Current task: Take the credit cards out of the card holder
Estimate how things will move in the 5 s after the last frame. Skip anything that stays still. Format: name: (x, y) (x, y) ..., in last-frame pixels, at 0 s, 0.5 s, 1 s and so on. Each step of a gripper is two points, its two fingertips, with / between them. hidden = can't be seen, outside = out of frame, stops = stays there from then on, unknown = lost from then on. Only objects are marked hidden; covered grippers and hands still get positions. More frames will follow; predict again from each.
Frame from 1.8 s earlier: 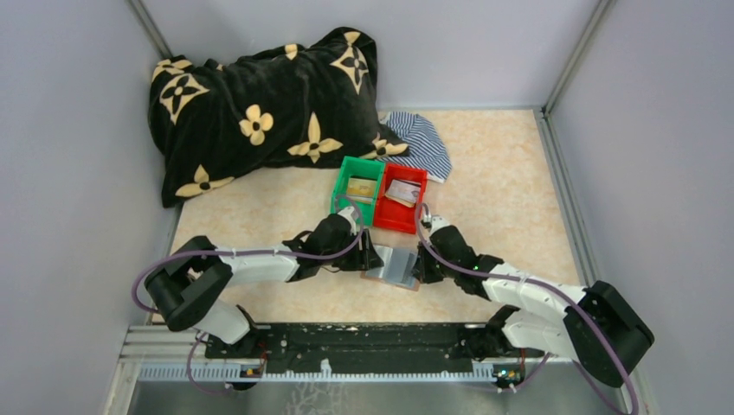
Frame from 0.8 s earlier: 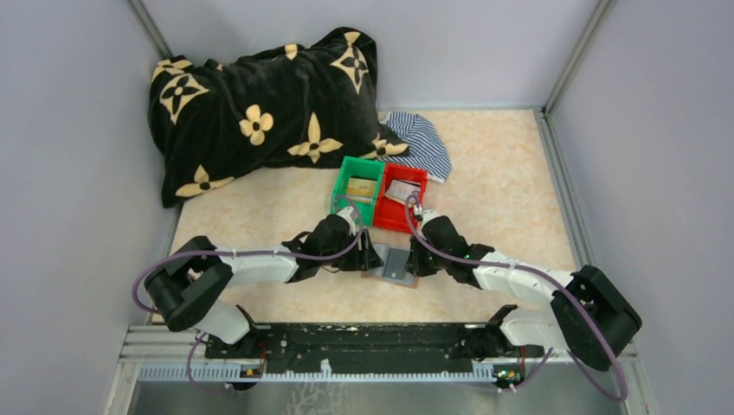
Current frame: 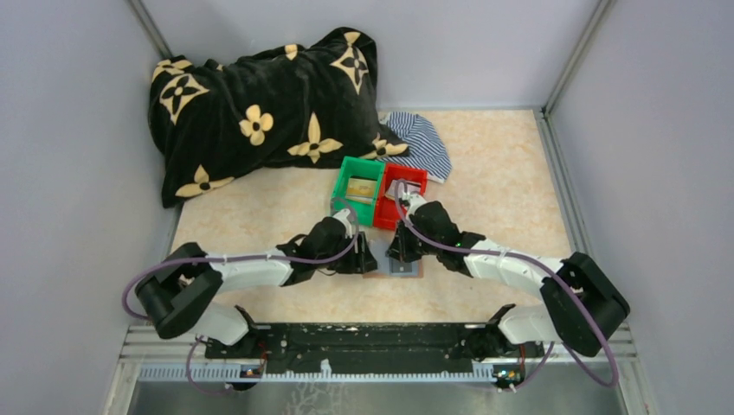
robot's left gripper: (364, 265)/(379, 265) (358, 249)/(374, 251) (367, 268)/(381, 270) (369, 268)/(383, 270) (370, 268)/(384, 270) (355, 262)/(371, 265) (352, 241)/(369, 244) (376, 257)/(390, 261) (371, 270)/(384, 273) (364, 268)/(378, 271) (359, 260)/(374, 263)
robot's right gripper: (386, 253)/(386, 253) (390, 253)/(390, 253) (405, 257)/(405, 257) (403, 260)/(403, 260) (398, 260)/(398, 260) (411, 256)/(411, 256) (418, 257)/(418, 257) stops

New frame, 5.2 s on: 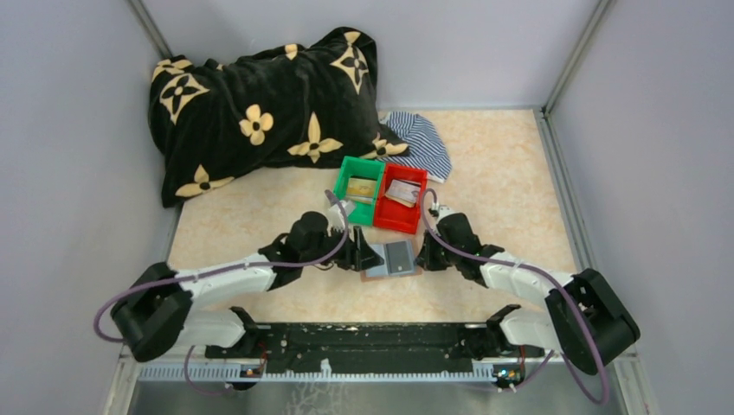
brown card holder with clear sleeves: (390, 260) (390, 259) (391, 257) (391, 257) (390, 257) (387, 257) (382, 259) (373, 260) stops
robot's left gripper: (371, 257)/(383, 261) (376, 277)/(386, 278) (376, 277)/(386, 278) (378, 277)/(388, 278) (378, 277)/(388, 278) (378, 277)/(388, 278) (376, 277)/(386, 278) (360, 273)/(371, 276) (356, 252)/(368, 257) (347, 248)/(360, 249) (341, 241)/(355, 241)
robot's right gripper: (416, 261)/(416, 261) (418, 258)/(418, 258) (417, 260)/(417, 260) (415, 257)/(415, 257) (413, 258)/(413, 258) (405, 254)/(405, 254) (396, 258)/(396, 258) (387, 265)/(387, 265) (383, 267)/(383, 267) (376, 258)/(376, 258) (359, 237)/(359, 237)

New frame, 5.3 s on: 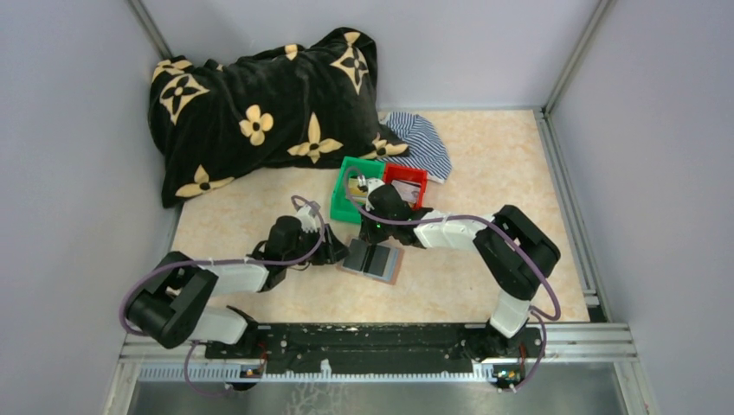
brown card holder with clear sleeves: (372, 260) (366, 266) (362, 270) (362, 271) (364, 273) stops
black credit card: (378, 260) (373, 265) (370, 269) stops
robot's left gripper: (339, 252)/(352, 252) (329, 267)/(341, 266) (346, 255)/(356, 254) (353, 268)/(362, 266) (360, 270)/(367, 267) (364, 276)/(365, 275) (364, 276)/(364, 276) (365, 276)/(365, 276) (364, 276)/(364, 276) (364, 274)/(364, 274) (359, 273)/(359, 273)
robot's right gripper: (359, 237)/(359, 237) (362, 239)/(362, 239) (366, 246)/(366, 246) (368, 249)/(368, 249) (369, 250)/(369, 250) (369, 250)/(369, 250) (377, 254)/(377, 254) (387, 263)/(387, 263) (381, 267)/(381, 267) stops

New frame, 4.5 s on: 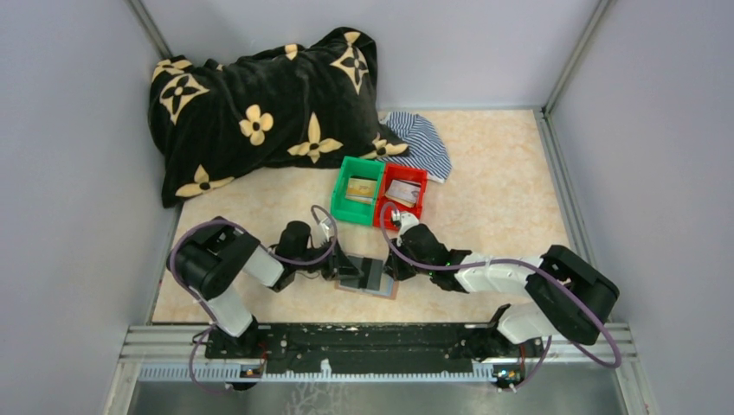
black credit card: (370, 274) (366, 273) (359, 266) (354, 255) (355, 255) (357, 257) (358, 258) (358, 255) (358, 255) (358, 256) (373, 200)
robot's left gripper: (363, 273)/(363, 273) (359, 273)/(359, 273) (349, 265)/(349, 265) (347, 253)/(347, 253) (349, 252)/(349, 252) (350, 259)/(350, 259) (350, 258)/(350, 258) (350, 257)/(350, 257) (350, 257)/(350, 257) stops
robot's right gripper: (383, 269)/(383, 269) (383, 270)/(383, 270) (382, 269)/(382, 269) (383, 273)/(383, 272) (371, 259)/(375, 257) (368, 256)/(375, 253) (365, 257)/(372, 252) (362, 256)/(367, 253) (362, 254)/(362, 253) (362, 253)/(362, 253) (379, 203)/(379, 203)

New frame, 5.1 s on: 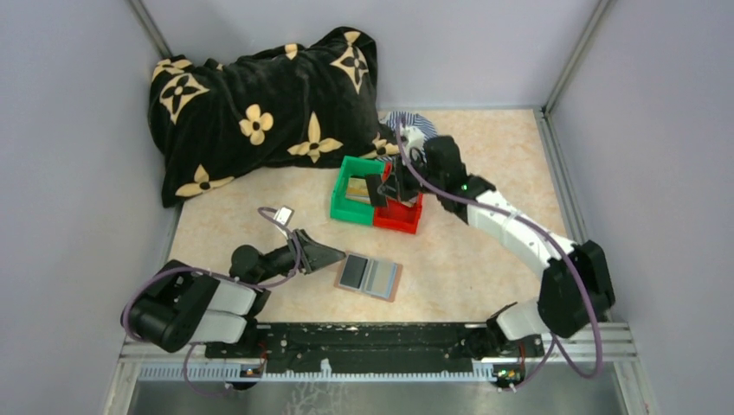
black credit card: (375, 190) (368, 164) (365, 174) (362, 182) (359, 190) (359, 187) (359, 180) (360, 193) stops
robot's right gripper: (379, 190)/(379, 190) (369, 164)/(369, 164) (369, 173)/(369, 173) (361, 188)/(361, 188) (361, 188)/(361, 188) (358, 185)/(358, 185) (357, 174)/(357, 174) (363, 184)/(363, 184) (363, 196)/(370, 182) (360, 196)/(369, 181) (359, 189)/(359, 189)

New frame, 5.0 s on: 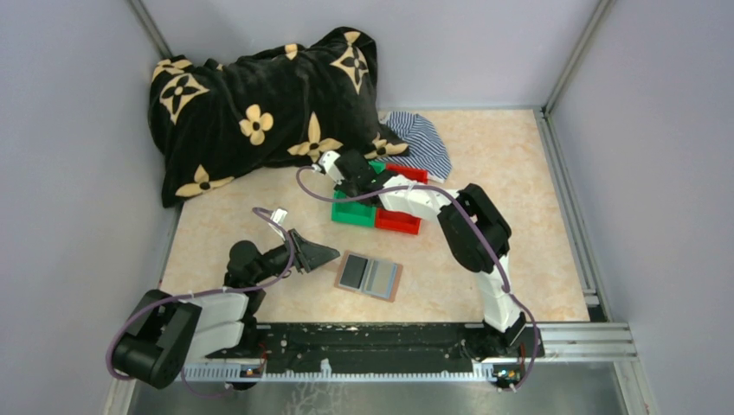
robot's left gripper: (336, 250)/(338, 252) (336, 251)/(338, 252) (336, 251)/(338, 252) (336, 251)/(338, 252) (336, 250)/(338, 251) (340, 249)/(344, 250) (364, 273)/(369, 274) (362, 255)/(367, 256) (334, 242)/(342, 239) (340, 254)/(347, 250) (343, 261)/(350, 258)
robot's right gripper: (359, 189)/(359, 189) (355, 207)/(355, 207) (359, 201)/(359, 201) (359, 190)/(359, 190) (364, 187)/(364, 187) (376, 216)/(387, 205) (396, 261)/(398, 260) (378, 270)/(386, 264) (351, 301)/(354, 298) (366, 311)/(368, 309) (378, 303)/(380, 302)

